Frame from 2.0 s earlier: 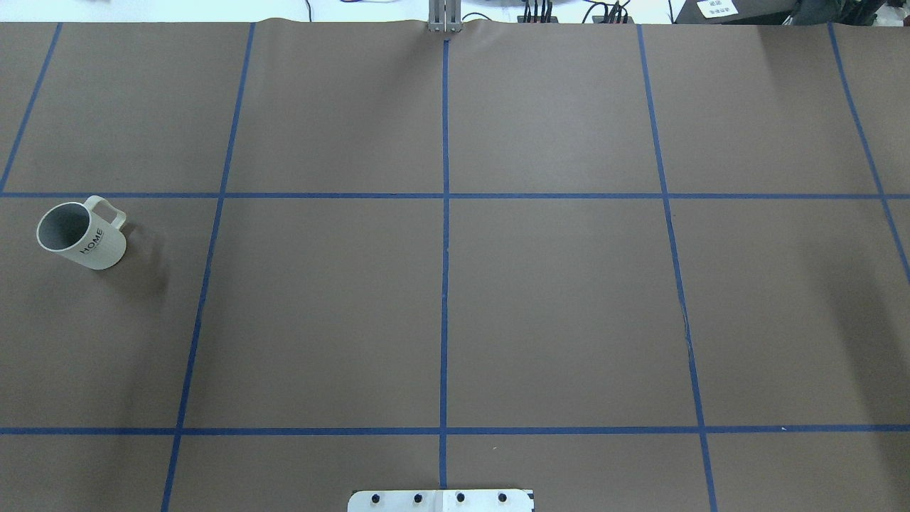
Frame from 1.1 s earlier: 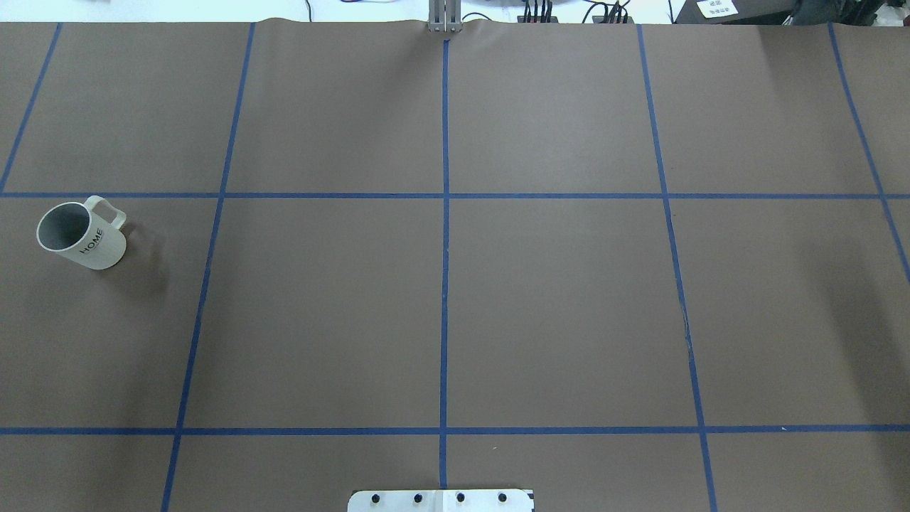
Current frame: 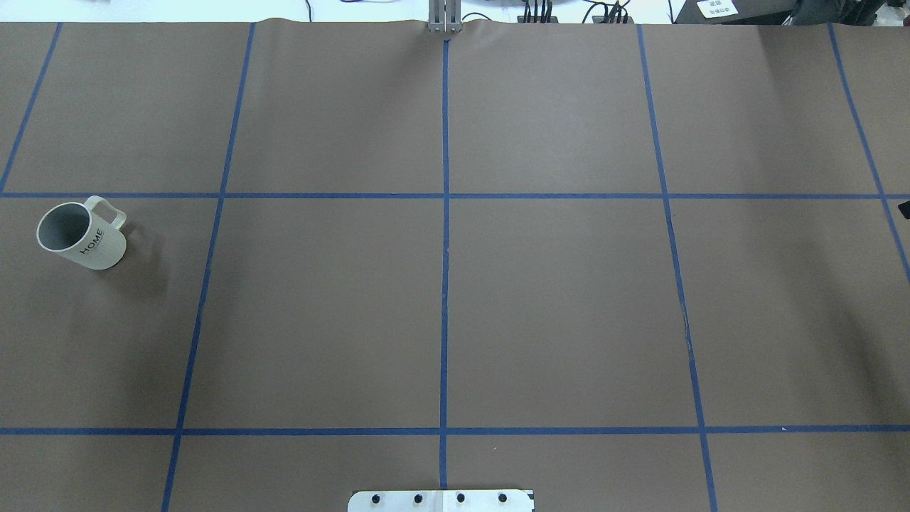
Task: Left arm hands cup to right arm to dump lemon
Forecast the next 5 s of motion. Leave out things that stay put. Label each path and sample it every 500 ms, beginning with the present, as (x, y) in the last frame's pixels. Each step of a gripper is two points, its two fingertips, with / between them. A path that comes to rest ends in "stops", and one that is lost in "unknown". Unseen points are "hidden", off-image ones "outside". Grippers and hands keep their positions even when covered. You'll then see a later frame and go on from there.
white mug: (84, 235) (84, 235) (84, 235) (84, 235) (99, 229) (137, 176) (210, 103) (308, 88) (360, 96) (393, 103) (422, 127)
robot's left gripper: outside outside/(28, 212) (16, 229)/(67, 231) (49, 239)/(52, 239) (61, 230)/(63, 231) (101, 182)/(103, 181) (188, 114)/(190, 112) (282, 110)/(283, 107) (336, 117)/(337, 114) (372, 125)/(373, 122) (409, 161)/(410, 158)
robot's right gripper: (894, 213)/outside (815, 206)/(858, 192) (798, 207)/(841, 192) (797, 207)/(840, 192) (785, 195)/(826, 178) (738, 161)/(773, 136) (640, 129)/(677, 94) (546, 136)/(588, 92) (470, 165)/(516, 119) (441, 188)/(490, 144) (436, 199)/(485, 154)

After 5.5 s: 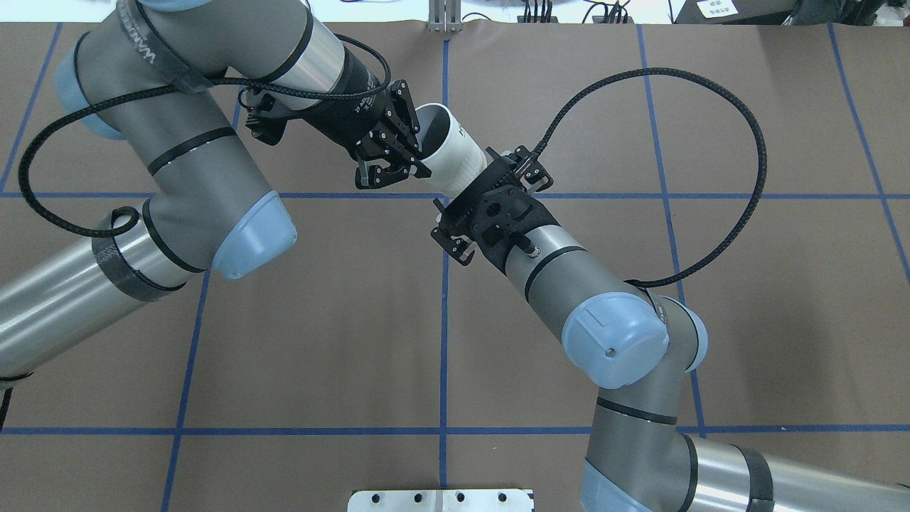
white mug: (449, 151) (457, 157) (465, 163) (466, 166) (457, 170) (459, 169) (474, 147) (510, 107) (606, 88) (701, 108) (796, 134)
robot's left gripper: (425, 172)/(426, 169) (438, 185)/(439, 182) (444, 188)/(445, 185) (446, 190)/(447, 187) (443, 203)/(451, 181) (370, 179)/(401, 114) (284, 154)/(323, 97) (190, 187)/(235, 153) (109, 189)/(156, 180) (57, 185)/(106, 190) (31, 176)/(81, 184)
robot's right gripper: (438, 200)/(486, 154) (440, 199)/(487, 153) (441, 198)/(488, 152) (439, 199)/(487, 153) (439, 199)/(481, 157) (445, 198)/(487, 157) (457, 180)/(501, 141) (496, 141)/(540, 106) (583, 126)/(626, 95) (660, 134)/(708, 110) (752, 164)/(797, 139)

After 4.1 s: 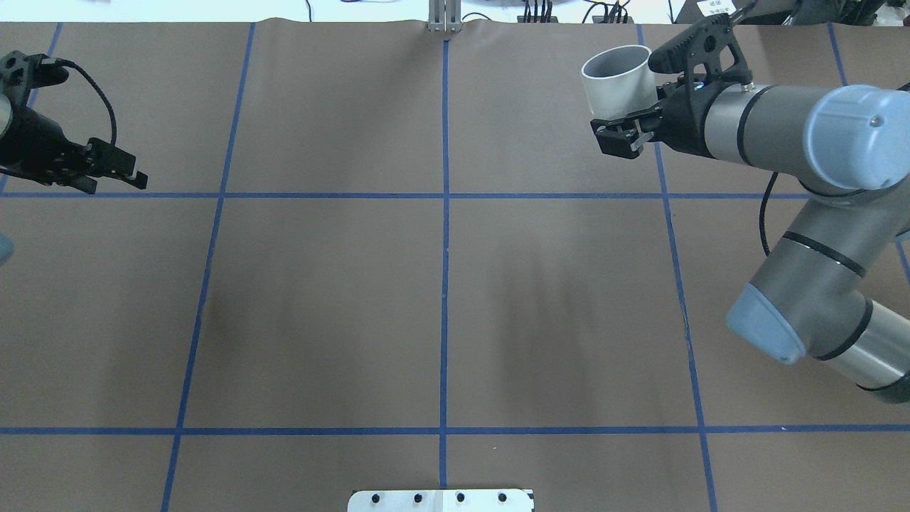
white mug: (620, 85) (715, 112) (810, 138) (860, 152) hidden hidden hidden hidden hidden hidden hidden
robot's left gripper: (99, 188)/(146, 183) (53, 184)/(102, 190) (30, 176)/(80, 183) (21, 177)/(73, 185) stops
robot's right gripper: (593, 126)/(638, 96) (672, 136)/(720, 112) (765, 168)/(810, 144) (853, 179)/(891, 168) outside outside outside outside outside outside outside

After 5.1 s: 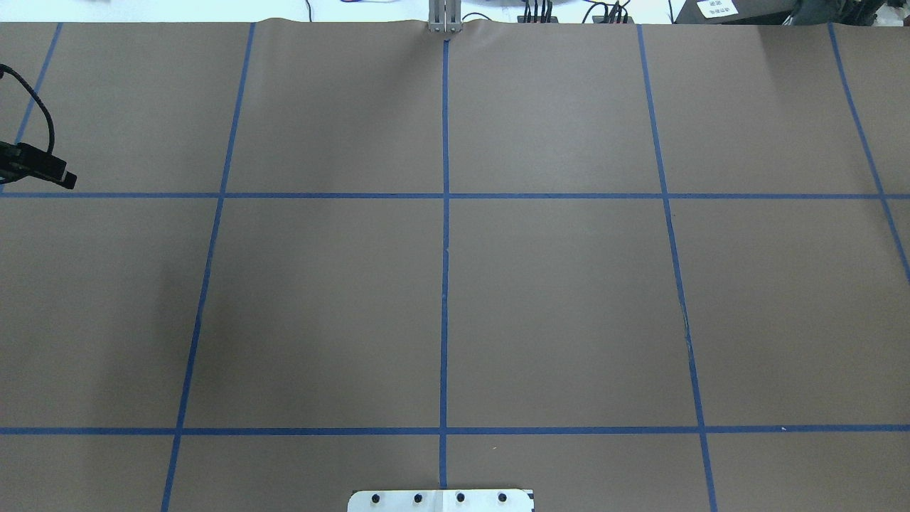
white mug: hidden hidden hidden hidden hidden hidden (891, 115) (798, 72) (651, 68) (548, 87) (487, 101)
robot's left gripper: (21, 175)/(73, 182) (21, 176)/(73, 183) (21, 177)/(73, 184) (21, 179)/(73, 186) (20, 180)/(72, 187) (20, 180)/(72, 187) (22, 179)/(74, 186) (59, 165)/(111, 163) (179, 163)/(229, 150) (248, 154)/(300, 128) (312, 131)/(359, 88)
robot's right gripper: outside outside outside outside outside outside (863, 129)/(888, 126) (755, 93)/(790, 81) (618, 93)/(658, 77) (518, 120)/(559, 98) (465, 139)/(508, 110)

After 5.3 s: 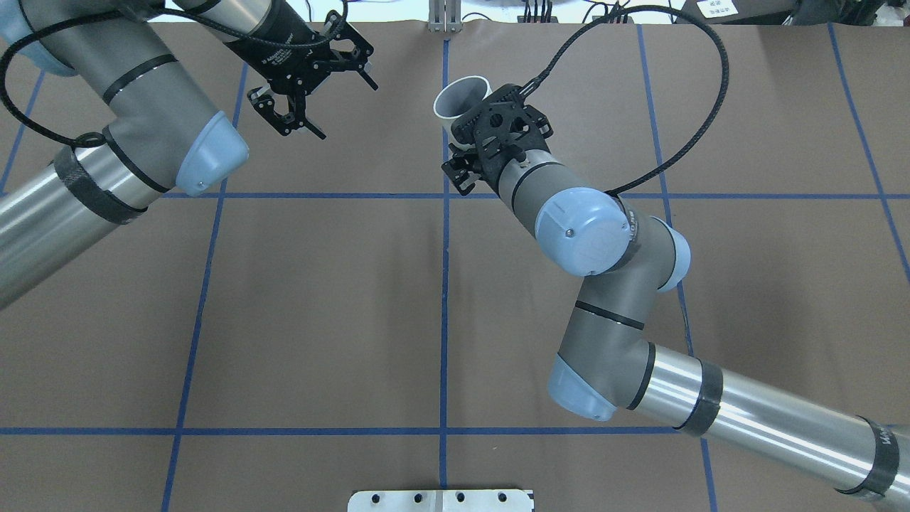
white mug: (466, 112) (442, 125) (434, 129) (429, 131) (427, 132) (427, 132) (427, 133) stops
robot's left gripper: (332, 134)/(379, 89) (352, 142)/(400, 98) (365, 147)/(405, 111) (379, 146)/(406, 122) (384, 149)/(408, 128) (391, 150)/(407, 137) (397, 151)/(404, 144) stops
robot's right gripper: (441, 154)/(483, 122) (430, 159)/(471, 126) (421, 159)/(464, 126) (416, 163)/(459, 131) (415, 164)/(457, 132) (414, 164)/(456, 131) (414, 163)/(456, 131) (415, 169)/(462, 131) (414, 169)/(462, 131) (406, 185)/(457, 145) (404, 188)/(461, 145)

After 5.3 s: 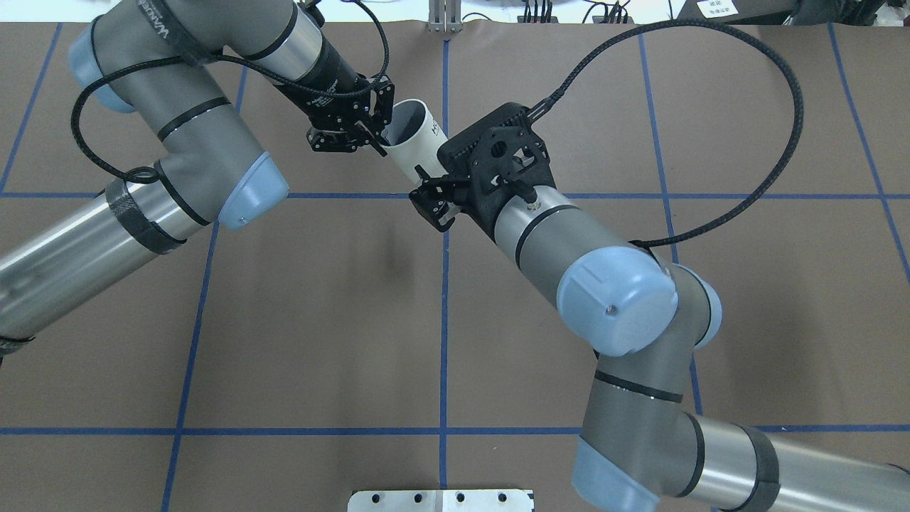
white mug: (417, 142) (362, 155) (293, 173) (197, 203) (133, 225) (122, 234) (115, 239) stops
robot's left gripper: (385, 149)/(387, 147) (346, 153)/(348, 152) (260, 173)/(262, 173) (155, 200)/(157, 200) (92, 219)/(94, 219) (84, 228)/(92, 229) (38, 209)/(87, 218) outside outside outside outside
robot's right gripper: (419, 169)/(479, 131) (474, 152)/(530, 127) (590, 154)/(642, 134) (694, 147)/(750, 127) (800, 117)/(855, 99) (889, 125)/outside outside outside outside stops

